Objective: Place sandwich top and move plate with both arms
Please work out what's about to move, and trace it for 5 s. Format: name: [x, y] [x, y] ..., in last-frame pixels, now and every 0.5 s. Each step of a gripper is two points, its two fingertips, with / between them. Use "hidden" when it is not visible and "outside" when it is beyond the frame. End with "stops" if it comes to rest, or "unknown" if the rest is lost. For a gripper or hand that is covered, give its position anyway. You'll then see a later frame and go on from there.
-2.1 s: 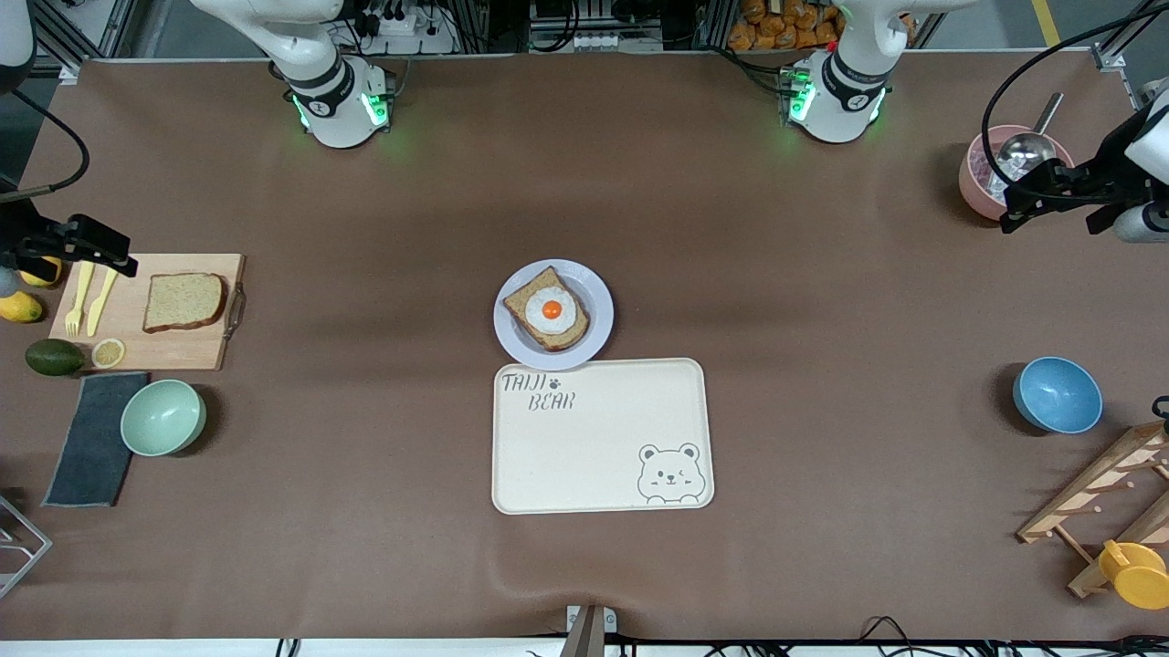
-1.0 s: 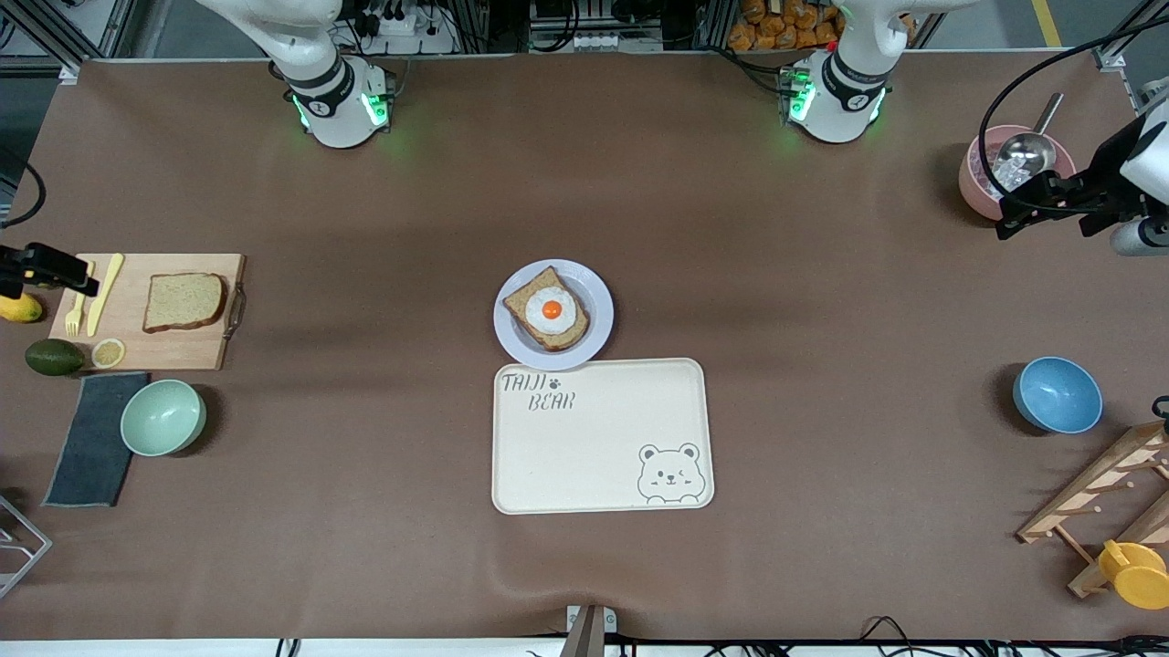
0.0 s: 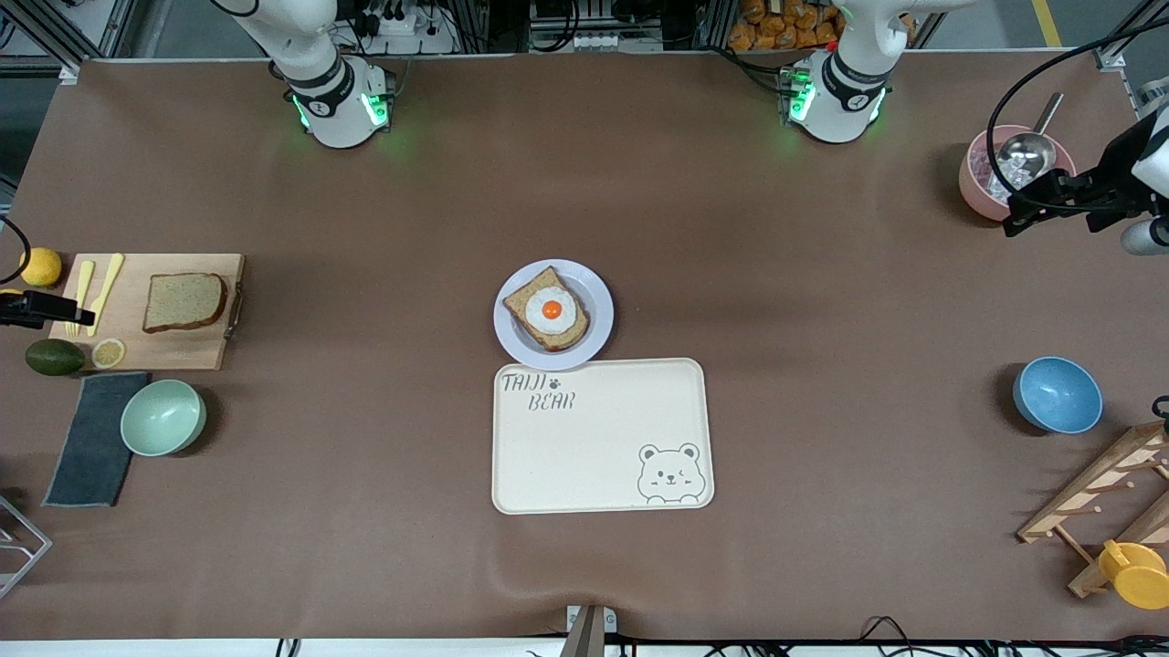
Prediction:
plain bread slice: [184, 301] [184, 301] [184, 301] [184, 301] [184, 301] [184, 301] [184, 301] [187, 304] [195, 312] [203, 321] [228, 331]
robot's left gripper: [1009, 231]/[1085, 226] [1002, 231]/[1078, 226] [997, 232]/[1073, 227] [993, 232]/[1068, 227] [992, 231]/[1067, 227] [988, 231]/[1063, 227] stops
robot's right gripper: [43, 323]/[91, 320] [70, 321]/[107, 319] [95, 317]/[127, 315] [112, 317]/[140, 312] [123, 314]/[147, 308] [134, 312]/[154, 307] [140, 311]/[156, 307] [149, 309]/[153, 308] [152, 309]/[154, 308] [145, 320]/[146, 320] [187, 338]/[188, 338]

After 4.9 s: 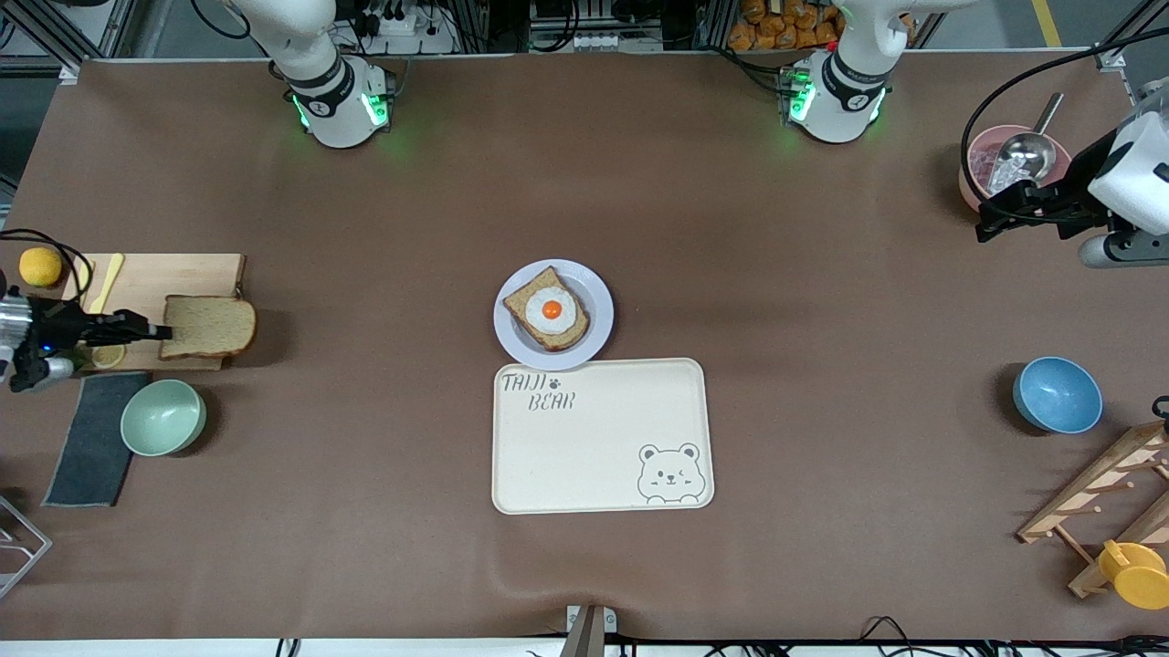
plain bread slice: [208, 327] [277, 341] [353, 341] [423, 347] [483, 335] [526, 319] [547, 306] [555, 301] stops
robot's right gripper: [166, 333]/[168, 333] [239, 351]/[240, 350] [315, 350]/[317, 350] [383, 354]/[385, 353] [453, 338]/[454, 338] [490, 319]/[492, 319] [513, 305]/[515, 305] [522, 299]/[524, 299] [522, 299]/[525, 299] [513, 299]/[531, 300] [500, 304]/[530, 307]

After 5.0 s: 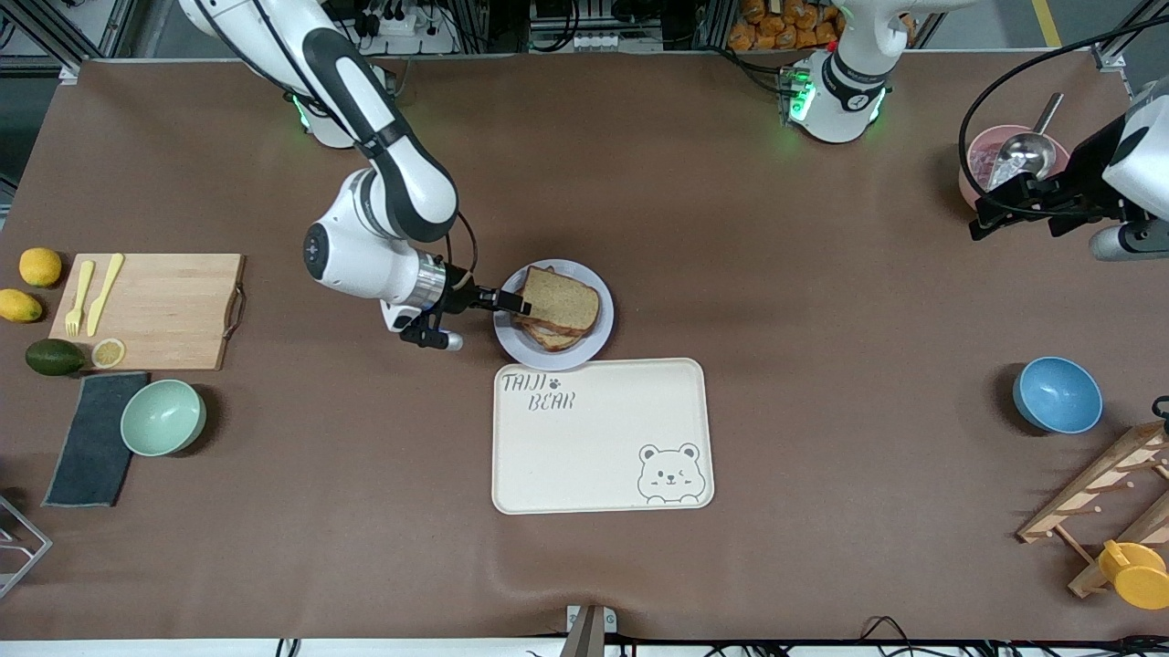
robot's left gripper: [975, 234]/[1048, 230] [969, 237]/[1040, 234] [954, 240]/[1025, 238] [897, 253]/[964, 255] [856, 270]/[919, 274] [834, 279]/[892, 283] [857, 295]/[910, 297] [866, 316]/[905, 318] [833, 308]/[861, 312] [782, 303]/[805, 306] [757, 297]/[774, 299]
robot's right gripper: [500, 304]/[529, 308] [481, 323]/[508, 327] [397, 337]/[426, 340] [303, 351]/[344, 351] [178, 372]/[231, 363] [76, 307]/[144, 294] [44, 272]/[116, 259] [46, 254]/[118, 242] [74, 254]/[144, 251] [48, 251]/[122, 251] [45, 249]/[119, 250]

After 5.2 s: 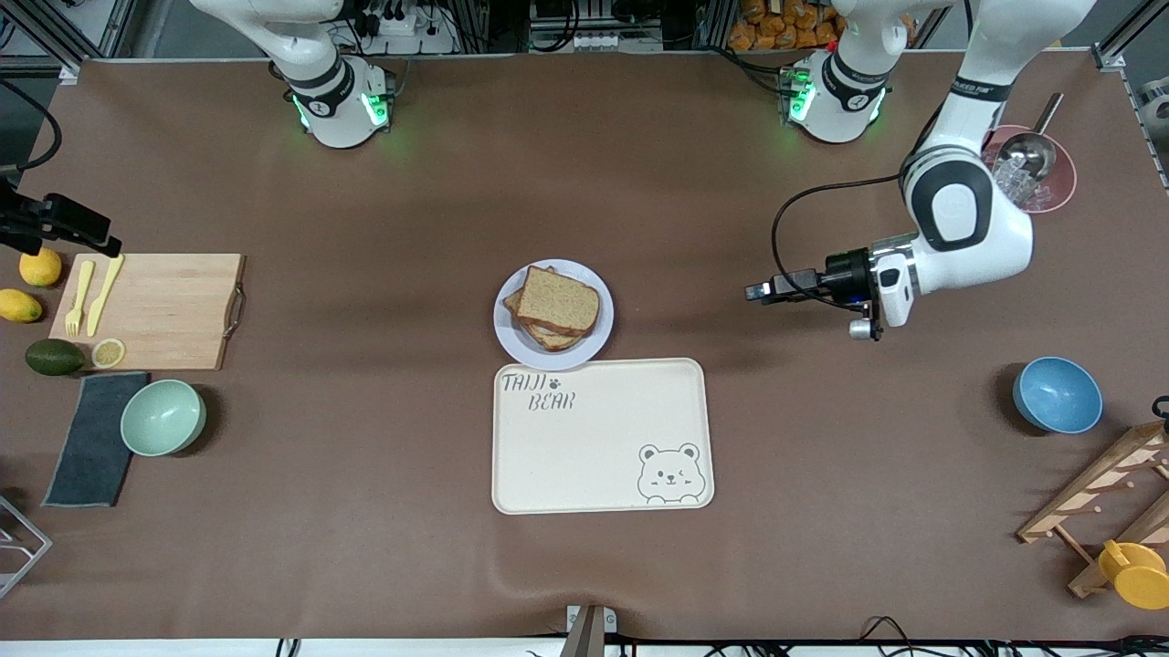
robot's left gripper: [747, 295]/[761, 299] [697, 296]/[709, 301] [661, 288]/[672, 299] [626, 285]/[636, 295] [619, 301]/[626, 310] [611, 309]/[617, 315] [609, 315]/[615, 321] [605, 318]/[609, 323] stops

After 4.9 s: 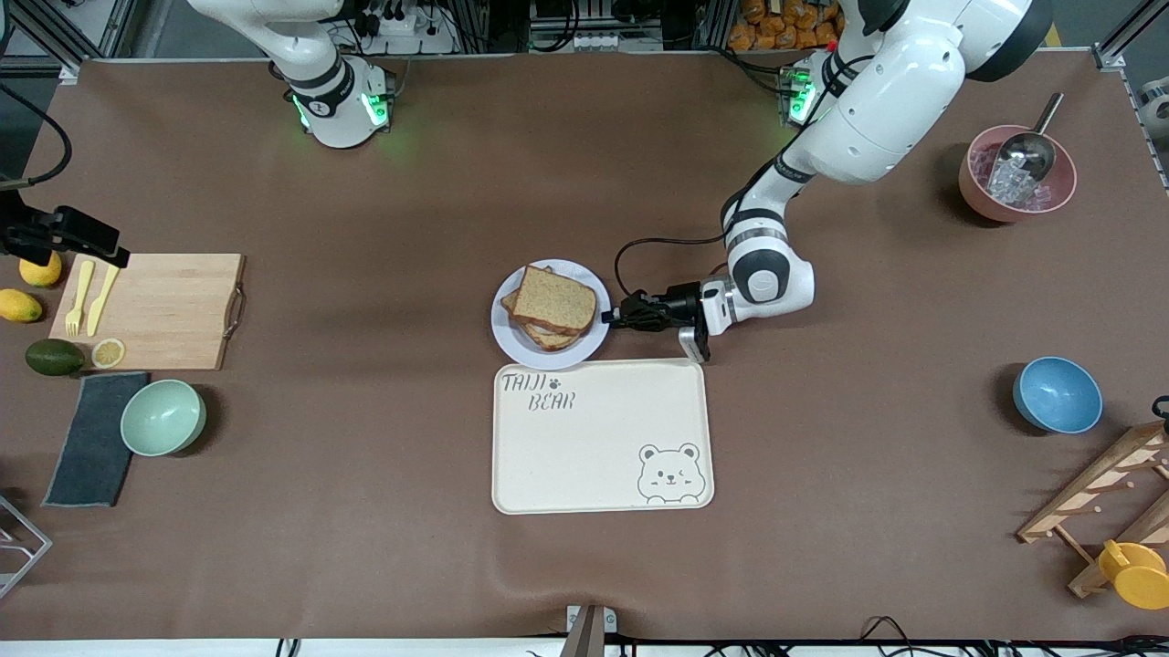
plain bread slice: [553, 301] [546, 308] [540, 315] [567, 350] [595, 385] [623, 420] [640, 433] [634, 423] stops
round white plate: [550, 314] [545, 321] [541, 329] [569, 364] [596, 398] [623, 432] [640, 443] [634, 434] stops
bread slice with fried egg: [544, 310] [540, 318] [536, 326] [562, 360] [589, 394] [615, 429] [633, 439] [626, 431] stops
robot's left gripper: [602, 319]/[603, 319] [595, 322]/[596, 322] [594, 326]/[594, 327] [601, 341]/[601, 342] [645, 386]/[645, 387] [684, 416]/[685, 417] [699, 427]/[699, 427] [689, 418]/[689, 418] [684, 414]/[685, 415] [690, 411]/[693, 413] [697, 415]/[701, 415]

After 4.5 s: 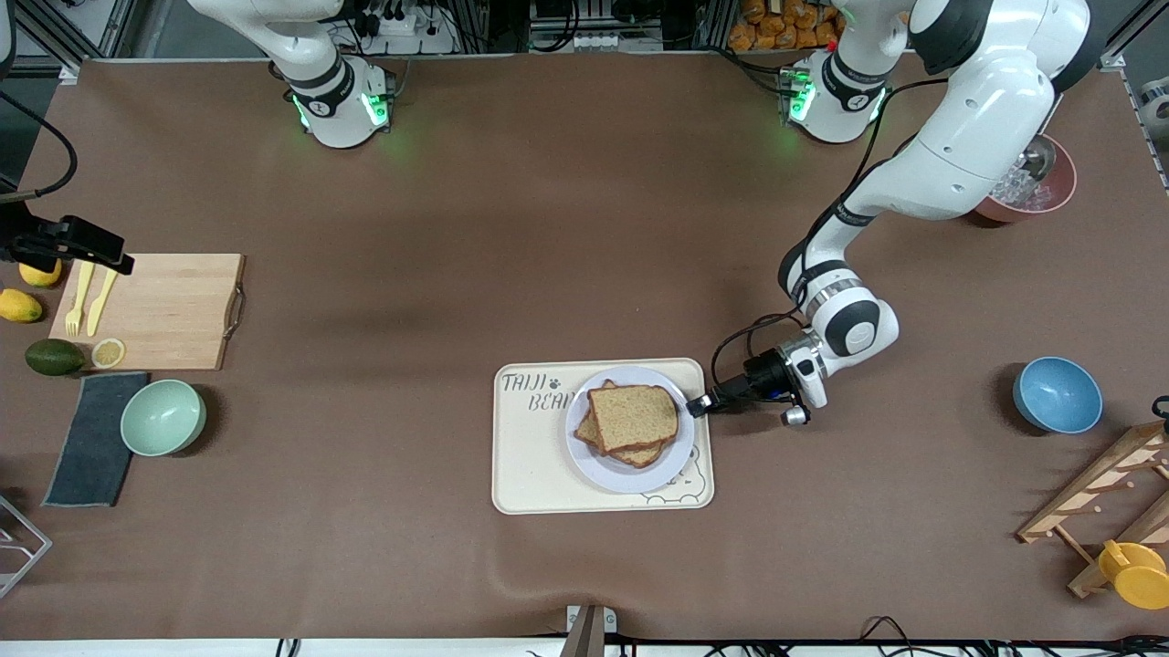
robot's left gripper: [689, 411]/[692, 413] [697, 415]/[701, 414] [695, 417]/[703, 415] [710, 415]/[726, 415] [749, 413]/[780, 417] [789, 404]/[831, 413] [828, 384]/[879, 395] [894, 352]/[953, 363] [955, 324]/[1022, 332] [1000, 307]/[1070, 312] [1026, 285]/[1099, 288]

